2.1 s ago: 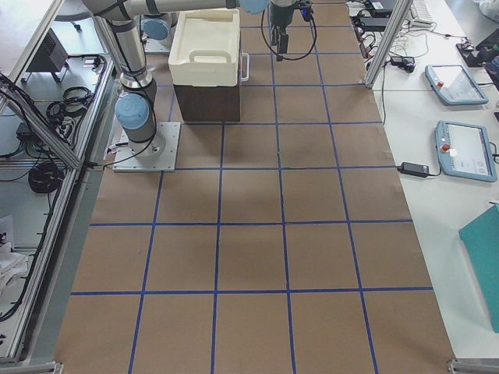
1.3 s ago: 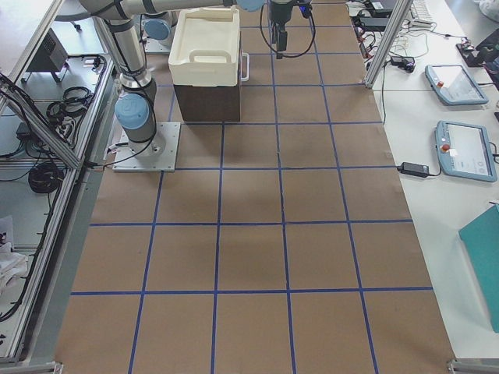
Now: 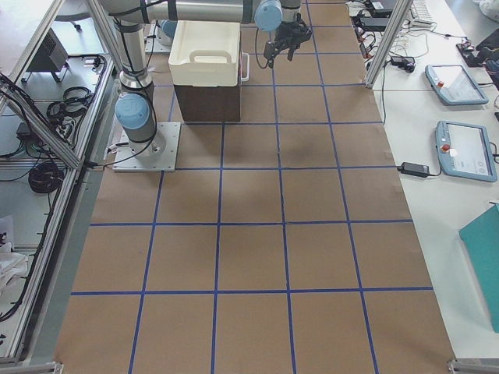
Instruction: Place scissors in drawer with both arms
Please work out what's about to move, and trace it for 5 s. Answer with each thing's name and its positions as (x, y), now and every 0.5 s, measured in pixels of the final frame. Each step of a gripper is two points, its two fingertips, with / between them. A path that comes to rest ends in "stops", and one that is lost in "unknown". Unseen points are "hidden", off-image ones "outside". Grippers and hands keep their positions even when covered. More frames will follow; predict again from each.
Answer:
robot's left gripper: outside outside (292, 5)/(278, 4) (294, 10)/(280, 8) (292, 9)/(277, 8) (289, 10)/(275, 10) (289, 13)/(275, 12) (289, 14)/(275, 13) (288, 15)/(276, 14) stops
robot's right gripper: (289, 61)/(271, 67) (284, 63)/(266, 66) (280, 65)/(262, 65) (276, 66)/(258, 64) (270, 68)/(252, 64) (265, 70)/(248, 64) (263, 73)/(246, 67) (262, 73)/(245, 67) stops

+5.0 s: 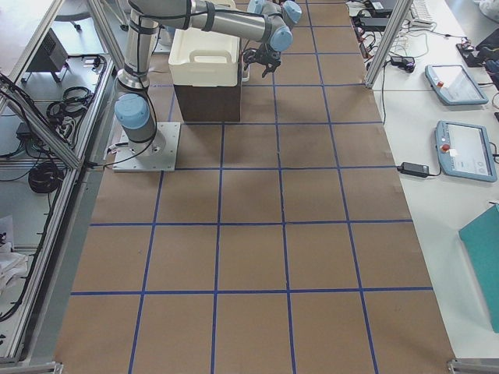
wooden drawer with white handle: (224, 72) (229, 71) (233, 71) (238, 71) (243, 71) (248, 71) (251, 71) (254, 72) (257, 72) stops
robot's left gripper: (285, 16)/(279, 16) (285, 16)/(280, 15) (286, 11)/(282, 11) (288, 3)/(283, 3) outside outside (276, 2)/(270, 1) stops
robot's right gripper: (262, 77)/(245, 70) (266, 76)/(249, 71) (272, 73)/(255, 70) (278, 70)/(260, 69) (281, 70)/(264, 70) (287, 70)/(270, 70) (291, 72)/(274, 72) (294, 73)/(277, 74) (296, 73)/(280, 75) (299, 74)/(282, 76) (301, 74)/(284, 76)

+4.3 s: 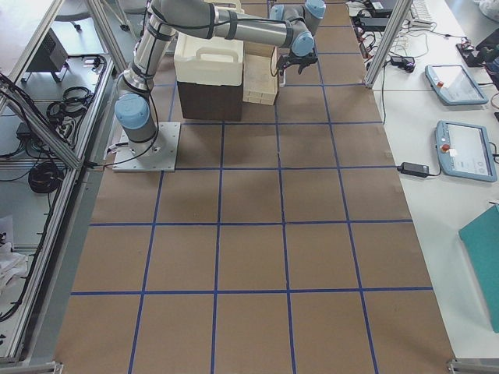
orange-handled scissors: hidden hidden hidden hidden hidden hidden hidden (264, 26) (262, 35) (259, 47) (259, 56)
robot's left gripper: (275, 3)/(269, 2) (275, 3)/(269, 2) (275, 3)/(268, 2) (275, 3)/(268, 2) (275, 3)/(269, 2) (273, 7)/(267, 6) (272, 10)/(266, 9) (268, 20)/(261, 20) (266, 38)/(259, 37) (262, 51)/(256, 51) (261, 59)/(254, 59)
robot's right gripper: (298, 74)/(281, 75) (300, 75)/(284, 76) (302, 74)/(285, 76) (300, 74)/(284, 75) (299, 70)/(282, 72) (300, 63)/(282, 65) (305, 56)/(288, 62) (312, 58)/(302, 69) (308, 53)/(303, 66) (298, 55)/(295, 68) (292, 48)/(295, 62)

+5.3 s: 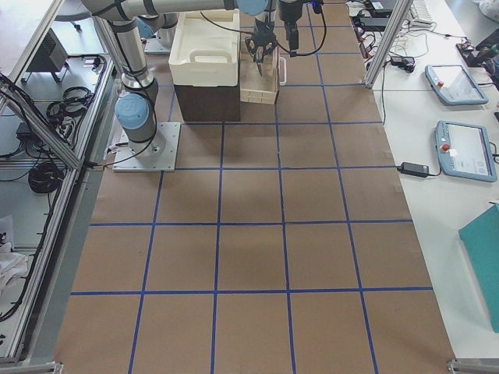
robot's left gripper: (261, 62)/(255, 61) (260, 66)/(254, 65) (260, 68)/(254, 67) (260, 68)/(253, 68) (269, 61)/(250, 60) (279, 31)/(260, 32) outside/(267, 1) outside outside outside outside
robot's right gripper: (290, 41)/(293, 56) (279, 40)/(284, 56) (277, 41)/(281, 57) (276, 43)/(280, 58) stops

